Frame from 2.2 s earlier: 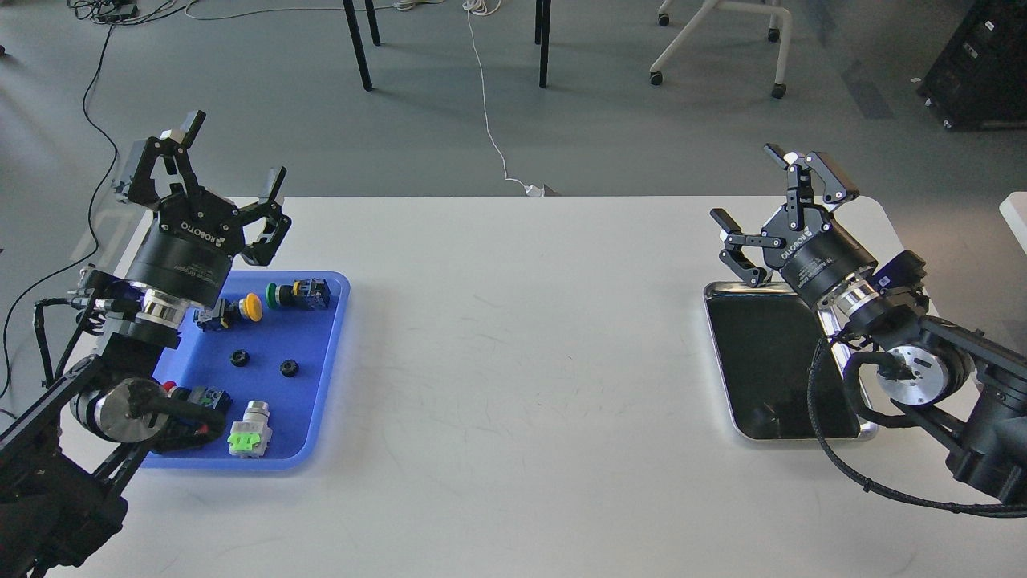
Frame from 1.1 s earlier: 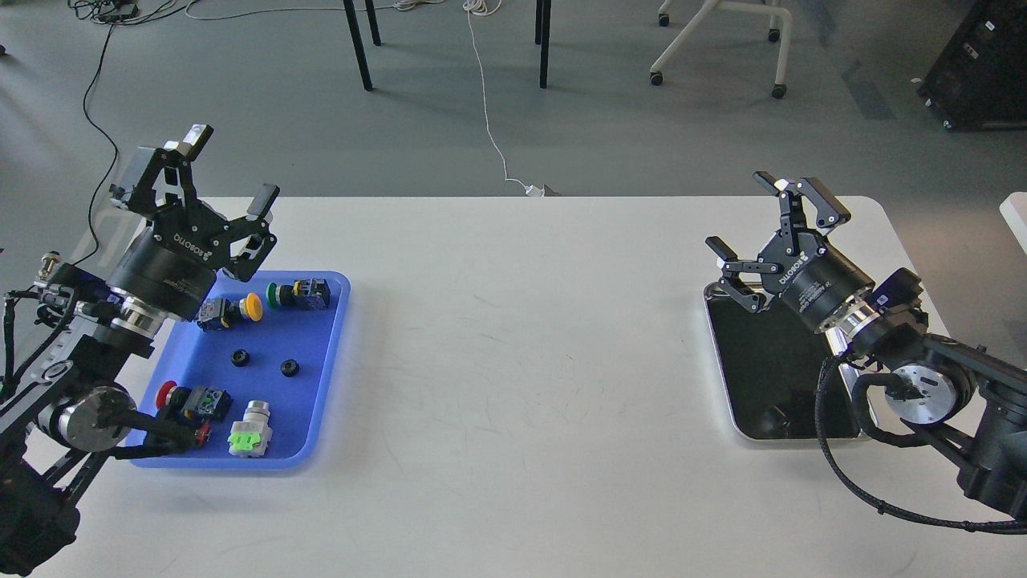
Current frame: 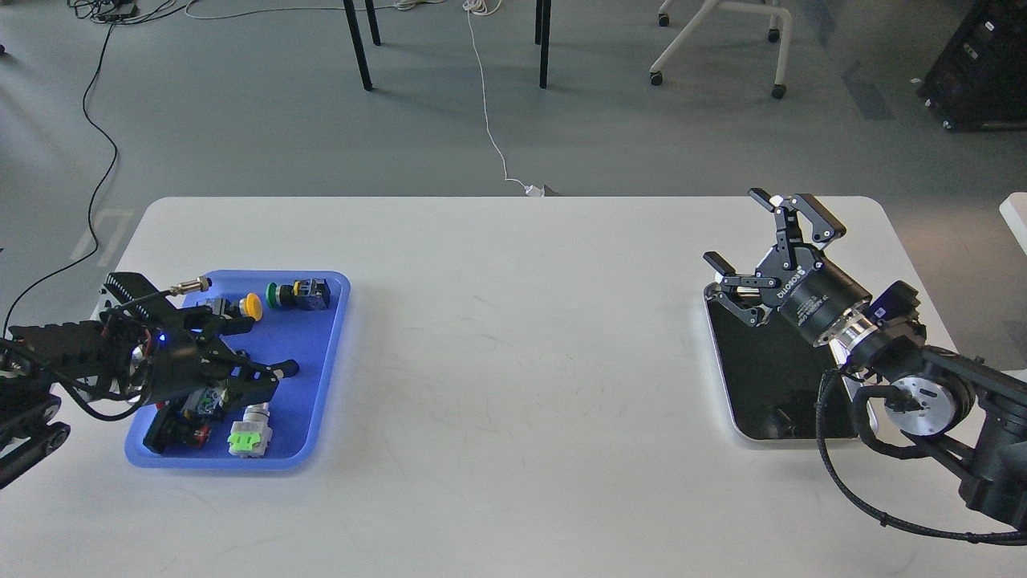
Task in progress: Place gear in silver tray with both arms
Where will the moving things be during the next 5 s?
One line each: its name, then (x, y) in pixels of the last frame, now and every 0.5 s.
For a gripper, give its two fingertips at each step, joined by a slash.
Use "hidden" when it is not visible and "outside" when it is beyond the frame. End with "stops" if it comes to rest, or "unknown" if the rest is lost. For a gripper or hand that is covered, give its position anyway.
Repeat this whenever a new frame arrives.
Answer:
small black gear: (289, 368) (289, 368) (289, 368) (289, 368) (289, 368) (314, 347) (377, 296) (510, 326) (555, 355) (565, 373) (566, 377)
robot's left gripper: (293, 364)/(256, 329) (295, 372)/(264, 342) (302, 375)/(276, 350) (294, 371)/(278, 356) (293, 371)/(284, 363) (294, 360)/(285, 352) (366, 295)/(359, 285) (528, 326)/(522, 314) (577, 372)/(570, 358) (575, 390)/(556, 351) (601, 264)/(558, 236)
robot's right gripper: (751, 192)/(709, 251) (752, 191)/(709, 249) (752, 190)/(709, 249) (752, 190)/(709, 249) (752, 190)/(709, 249) (752, 190)/(709, 248) (772, 187)/(728, 245) (789, 204)/(744, 261) (813, 208)/(767, 265) (814, 211)/(769, 267) (803, 209)/(760, 266)

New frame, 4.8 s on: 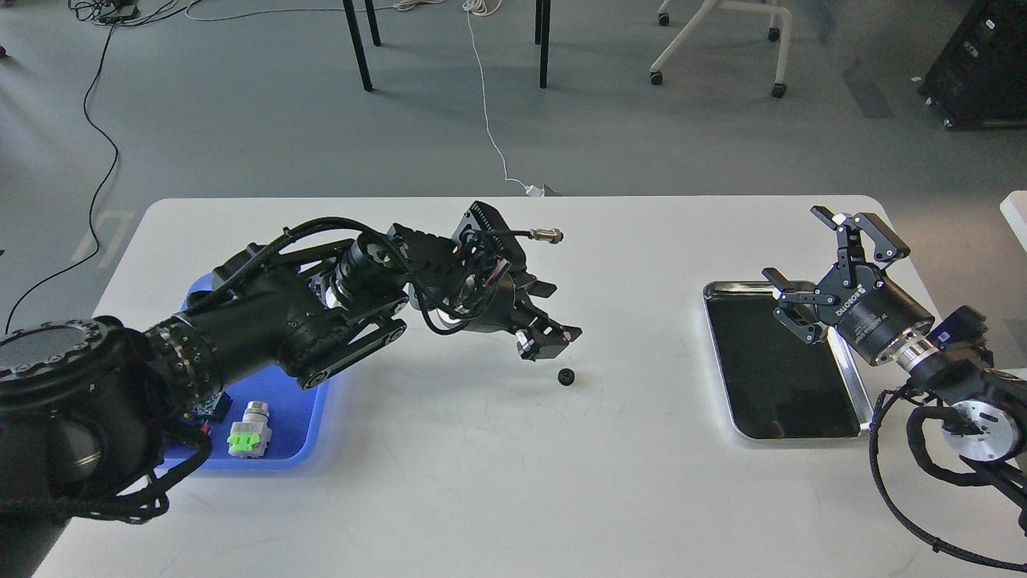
small black gear: (566, 377) (566, 377) (566, 377) (566, 377) (566, 377) (566, 377) (566, 377) (569, 375) (622, 328) (773, 323) (786, 342)
robot's left gripper: (579, 341)/(548, 291) (486, 148)/(481, 190) (331, 134)/(367, 187) (306, 139)/(350, 194) (306, 147)/(350, 202) (307, 150)/(351, 204) (306, 154)/(351, 208) (303, 152)/(348, 206) (304, 150)/(350, 205) (317, 153)/(363, 207) (321, 153)/(367, 207)
robot's right gripper: (813, 210)/(768, 267) (750, 196)/(734, 254) (621, 295)/(663, 294) (576, 386)/(603, 338) (555, 399)/(570, 351) (552, 404)/(564, 366) (556, 400)/(566, 371) (564, 394)/(568, 380) (614, 342)/(620, 328) (773, 335)/(781, 323) (779, 353)/(795, 332)

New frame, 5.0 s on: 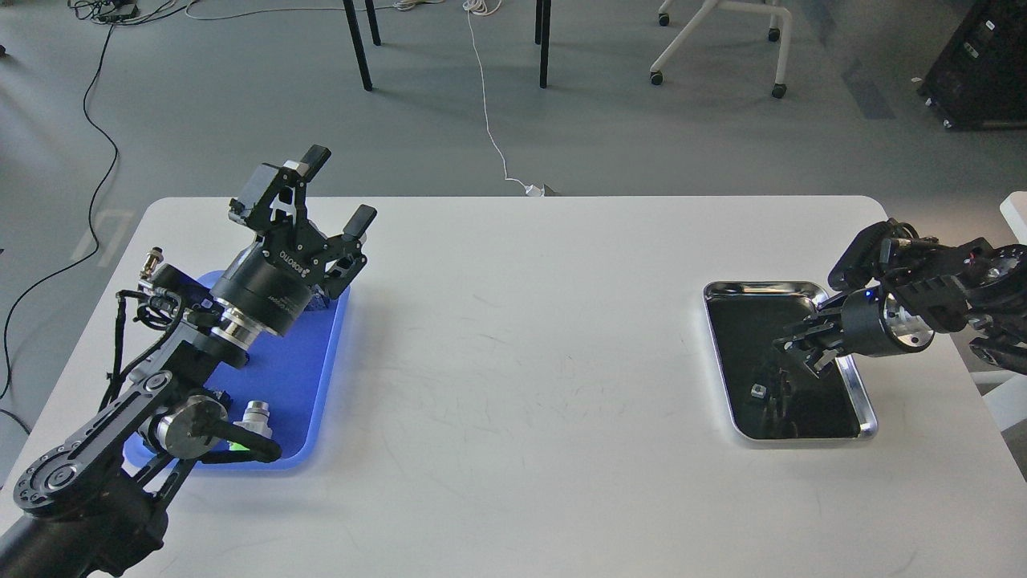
small black gear: (786, 342) (778, 363) stops
small black gear: (239, 358) (239, 358) (239, 358) hidden (239, 358) (239, 358) (239, 358) (260, 346) (381, 301) (550, 338) (582, 366)
robot's left gripper: (321, 153)/(367, 207) (319, 150)/(367, 204) (296, 158)/(337, 210) (300, 337)/(257, 322) (273, 360)/(231, 331) (249, 368)/(217, 347) (249, 363)/(235, 355) (247, 354)/(239, 349) (381, 288)/(374, 279) (558, 345)/(552, 334) (592, 372)/(583, 355)
robot's right gripper: (779, 353)/(795, 331) (742, 312)/(783, 280) (687, 172)/(693, 220) (708, 168)/(683, 228) (701, 171)/(676, 230) (703, 170)/(678, 229) (704, 170)/(678, 229) (706, 169)/(680, 229) (736, 176)/(708, 234) (775, 188)/(739, 244) (786, 189)/(749, 245)

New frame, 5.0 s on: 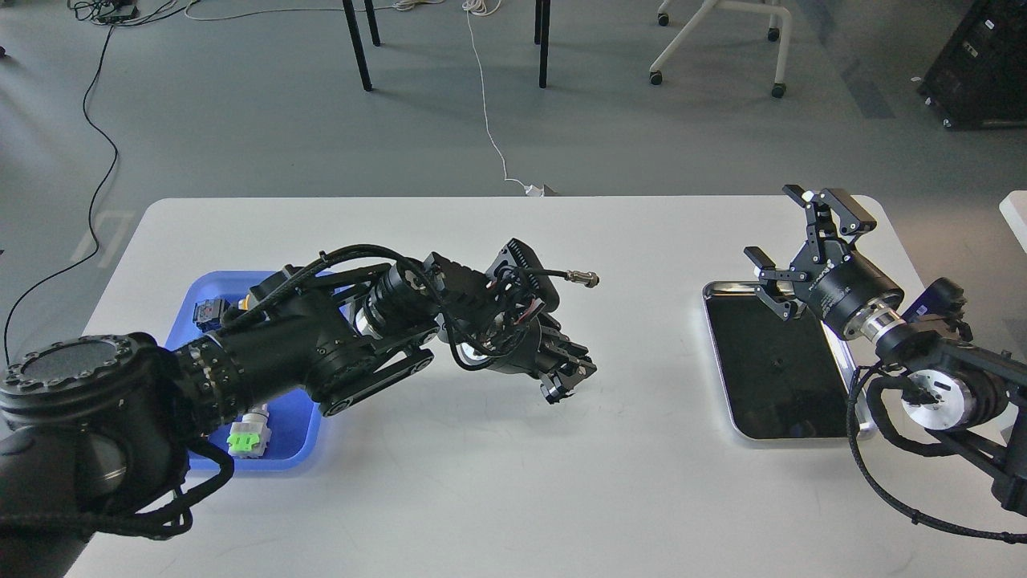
small black gear: (583, 366) (578, 371) (578, 371) (578, 371) (578, 371) (578, 371) (578, 371) (578, 371) (580, 366) (586, 350) (675, 314)
robot's left gripper: (593, 371)/(585, 355) (590, 384)/(565, 339) (544, 193)/(511, 207) (307, 95)/(349, 152) (254, 86)/(313, 143) (260, 98)/(319, 153) (262, 103)/(321, 158) stops
robot's right gripper: (785, 189)/(748, 245) (789, 188)/(753, 245) (731, 187)/(721, 242) (618, 293)/(659, 274) (591, 375)/(619, 331) (573, 391)/(592, 354) (568, 395)/(586, 362) (569, 389)/(578, 372) (573, 387)/(579, 376) (582, 367)/(583, 367) (708, 288)/(709, 286)

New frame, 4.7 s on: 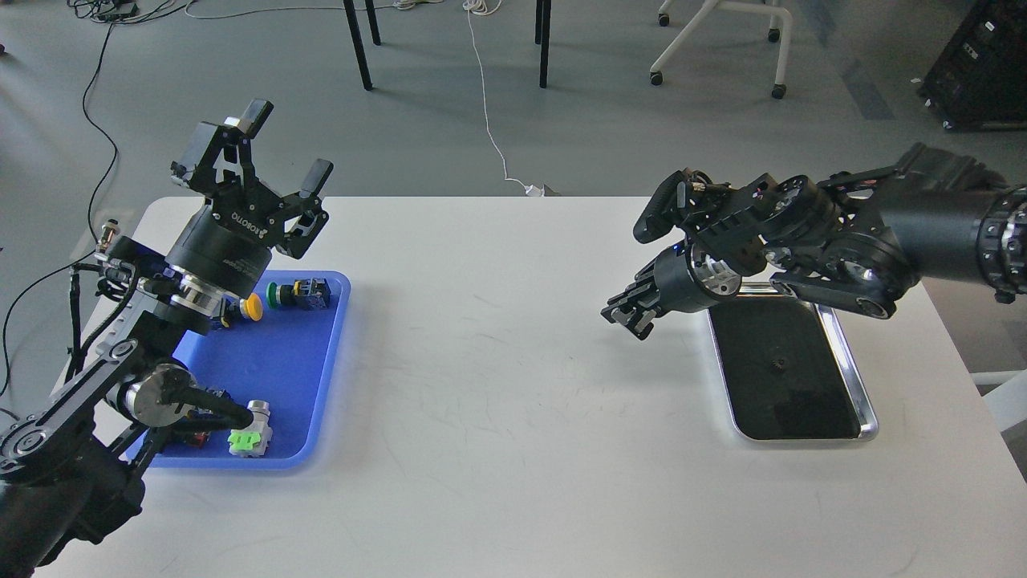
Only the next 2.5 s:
small black gear: (611, 308) (734, 319) (786, 329) (777, 338) (767, 347) (764, 350)
robot's left gripper: (263, 106)/(322, 161) (271, 106)/(331, 160) (276, 110)/(336, 164) (275, 109)/(336, 164) (276, 117)/(335, 171) (297, 158)/(346, 208)
robot's right gripper: (614, 314)/(615, 312) (780, 315)/(782, 313) (781, 337)/(793, 324) (756, 327)/(795, 291) (677, 196)/(710, 218) (747, 136)/(713, 195)

